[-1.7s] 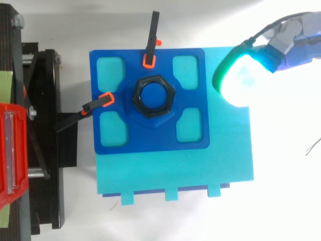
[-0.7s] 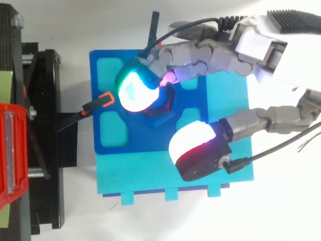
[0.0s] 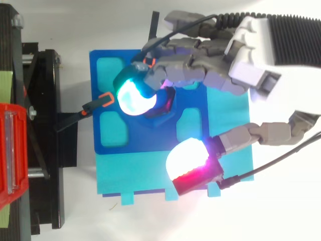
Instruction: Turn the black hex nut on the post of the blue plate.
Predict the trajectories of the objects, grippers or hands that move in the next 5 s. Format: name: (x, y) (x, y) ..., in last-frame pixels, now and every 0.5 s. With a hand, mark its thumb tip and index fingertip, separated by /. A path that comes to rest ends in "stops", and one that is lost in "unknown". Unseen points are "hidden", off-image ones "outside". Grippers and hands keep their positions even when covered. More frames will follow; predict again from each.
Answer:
five-fingered robot hand: (171, 169)/(128, 107) (166, 166)/(128, 107) (161, 164)/(128, 106) (154, 158)/(123, 102) (145, 150)/(117, 94) (143, 145)/(117, 89) (145, 140)/(119, 85) (147, 134)/(120, 80) (148, 132)/(121, 79) (146, 147)/(117, 93) (144, 162)/(114, 107)

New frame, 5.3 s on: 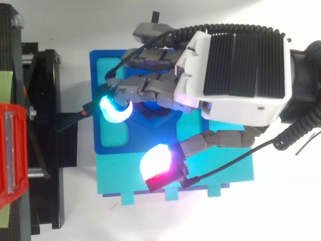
five-fingered robot hand: (143, 171)/(111, 115) (147, 163)/(116, 110) (154, 141)/(124, 89) (164, 108)/(133, 59) (155, 108)/(121, 54) (143, 143)/(108, 88) (143, 157)/(108, 102) (145, 160)/(111, 106) (148, 151)/(114, 98) (148, 145)/(113, 92) (144, 155)/(107, 102)

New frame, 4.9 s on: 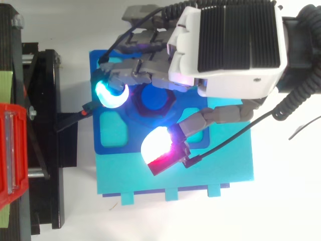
five-fingered robot hand: (144, 154)/(108, 101) (143, 161)/(106, 108) (145, 164)/(108, 111) (152, 157)/(115, 107) (159, 143)/(121, 95) (155, 140)/(114, 90) (145, 153)/(104, 99) (139, 169)/(99, 112) (139, 178)/(101, 119) (147, 172)/(110, 117) (153, 154)/(117, 103)

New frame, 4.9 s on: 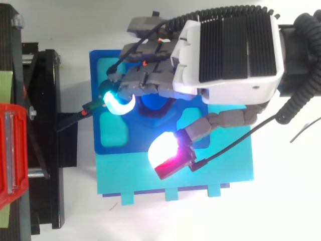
five-fingered robot hand: (151, 160)/(115, 108) (157, 132)/(122, 82) (152, 140)/(115, 88) (147, 148)/(109, 93) (143, 161)/(106, 104) (147, 165)/(112, 110) (148, 164)/(114, 109) (155, 147)/(120, 94) (156, 138)/(120, 84) (148, 149)/(111, 90) (142, 170)/(105, 109)

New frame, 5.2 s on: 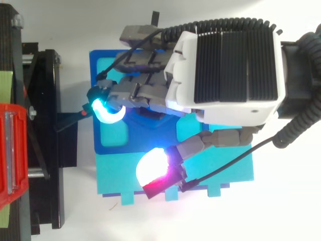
five-fingered robot hand: (139, 177)/(104, 116) (142, 179)/(106, 118) (149, 171)/(113, 113) (156, 160)/(119, 105) (166, 144)/(125, 93) (172, 134)/(128, 82) (165, 140)/(117, 86) (154, 162)/(108, 104) (153, 180)/(109, 121) (152, 183)/(111, 125) (147, 177)/(109, 119)

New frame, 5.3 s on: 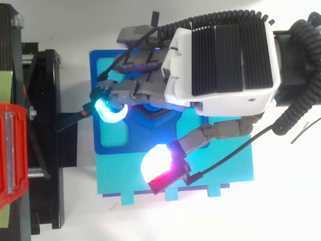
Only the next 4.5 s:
five-fingered robot hand: (144, 173)/(107, 115) (148, 173)/(110, 118) (151, 172)/(113, 119) (157, 155)/(118, 106) (158, 144)/(118, 96) (153, 145)/(111, 94) (148, 149)/(106, 95) (148, 168)/(109, 113) (150, 170)/(112, 116) (152, 156)/(114, 103)

